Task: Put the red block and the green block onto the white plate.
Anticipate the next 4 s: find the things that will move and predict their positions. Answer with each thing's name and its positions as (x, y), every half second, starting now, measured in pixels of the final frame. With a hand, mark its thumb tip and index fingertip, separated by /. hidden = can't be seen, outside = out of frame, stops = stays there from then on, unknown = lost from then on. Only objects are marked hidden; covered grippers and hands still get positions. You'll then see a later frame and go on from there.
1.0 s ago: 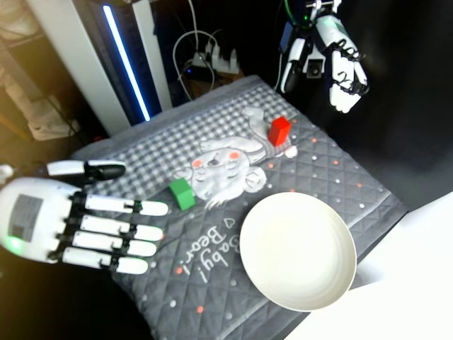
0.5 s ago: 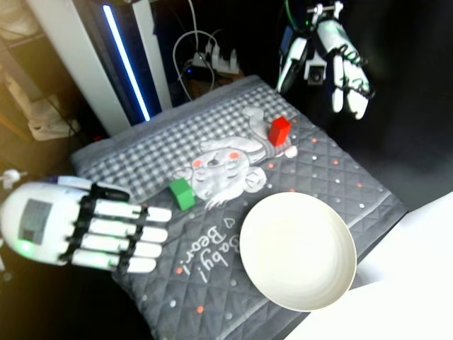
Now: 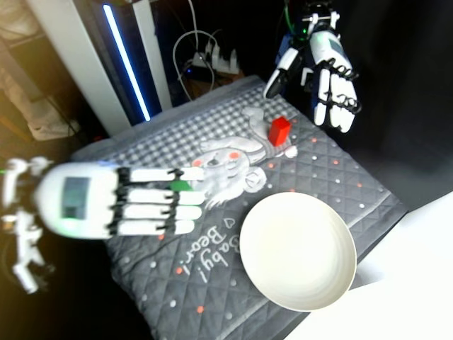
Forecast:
red block: (279, 131) (279, 131) (279, 131) (278, 130) (276, 129) (280, 147) (299, 187) (303, 213) (299, 226)
green block: (182, 193) (182, 193) (182, 192) (180, 189) (179, 187) (200, 198) (252, 224) (279, 242) (287, 253)
left robot hand: (146, 181)/(204, 174) (162, 179)/(217, 179) (170, 181)/(214, 187) (171, 184)/(203, 193) (171, 184)/(197, 193) (192, 193)/(220, 203) (242, 217)/(276, 226) (237, 193)/(290, 204) (202, 150)/(279, 162)
right robot hand: (268, 98)/(319, 125) (262, 111)/(298, 147) (263, 119)/(290, 156) (268, 121)/(285, 150) (271, 121)/(276, 143) (276, 136)/(282, 159) (294, 173)/(303, 198) (289, 161)/(314, 189) (273, 125)/(318, 156)

